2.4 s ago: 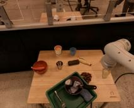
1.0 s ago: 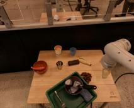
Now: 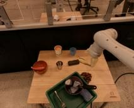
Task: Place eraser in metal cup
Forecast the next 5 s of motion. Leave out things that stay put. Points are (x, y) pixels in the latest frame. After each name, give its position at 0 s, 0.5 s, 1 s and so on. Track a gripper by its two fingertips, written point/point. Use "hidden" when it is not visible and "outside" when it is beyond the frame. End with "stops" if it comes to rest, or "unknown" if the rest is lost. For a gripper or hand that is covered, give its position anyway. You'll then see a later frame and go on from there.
dark rectangular eraser: (74, 63) (74, 63) (74, 63) (74, 63) (74, 63) (74, 63) (74, 63) (74, 63) (74, 63) (74, 62) (75, 59)
robot's right gripper: (91, 68)/(85, 54) (88, 66)/(82, 53) (88, 66)/(81, 53) (80, 65)/(75, 53) (75, 64)/(70, 54) (73, 66)/(69, 55) (72, 67)/(67, 57) (72, 69)/(67, 59) (72, 68)/(68, 60) (71, 66)/(69, 64) (71, 63)/(71, 62)

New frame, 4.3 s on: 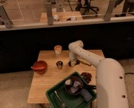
dark rectangular eraser: (74, 63) (75, 60) (75, 57) (71, 54) (66, 53) (62, 54) (57, 55) (56, 56) (57, 57) (58, 59) (59, 59)
robot's right gripper: (71, 67)/(69, 62) (71, 65)/(70, 64) (71, 59)/(71, 58) (68, 54)/(68, 53) (65, 53)/(65, 52) (64, 53)/(64, 52) (55, 53)/(55, 53) (56, 55)/(56, 54) (57, 56)/(57, 55) (58, 57)/(58, 56) (59, 57)/(59, 56)

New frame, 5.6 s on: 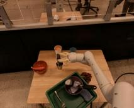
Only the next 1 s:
robot's right gripper: (58, 58)/(59, 56) (58, 62)/(58, 54) (58, 65)/(59, 53)

